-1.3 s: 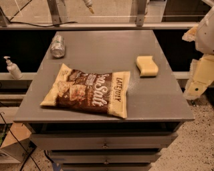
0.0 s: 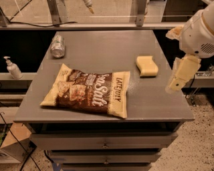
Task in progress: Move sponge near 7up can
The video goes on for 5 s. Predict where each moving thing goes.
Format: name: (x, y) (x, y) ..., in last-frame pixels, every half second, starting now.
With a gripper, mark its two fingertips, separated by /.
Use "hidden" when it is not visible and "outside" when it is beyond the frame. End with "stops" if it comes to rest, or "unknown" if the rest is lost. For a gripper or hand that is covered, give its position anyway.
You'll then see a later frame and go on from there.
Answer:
yellow sponge: (147, 66) (147, 66) (147, 66) (147, 66) (147, 66) (147, 66) (147, 66) (148, 65) (147, 63) (144, 57) (138, 44)
robot gripper: (168, 91)/(167, 35) (163, 87)/(168, 40) (155, 80)/(163, 41) (152, 81)/(161, 43) (144, 79)/(155, 42) (142, 77)/(155, 44) (140, 75)/(154, 46) (139, 74)/(149, 53) (138, 71)/(145, 54) (135, 64)/(140, 49) (130, 51)/(134, 36)

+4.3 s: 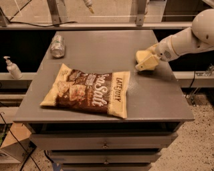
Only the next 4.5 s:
yellow sponge: (146, 61) (140, 49) (134, 45) (126, 45) (111, 44) (96, 44) (84, 47) (76, 49) (77, 49) (77, 50)
robot gripper: (137, 68)/(142, 54) (132, 55)/(136, 40) (127, 52)/(130, 36) (119, 52)/(122, 36) (104, 50)/(107, 35) (89, 50)/(93, 36) (75, 52)/(81, 39) (66, 53)/(73, 42) (67, 52)/(74, 41) (65, 54)/(77, 41)

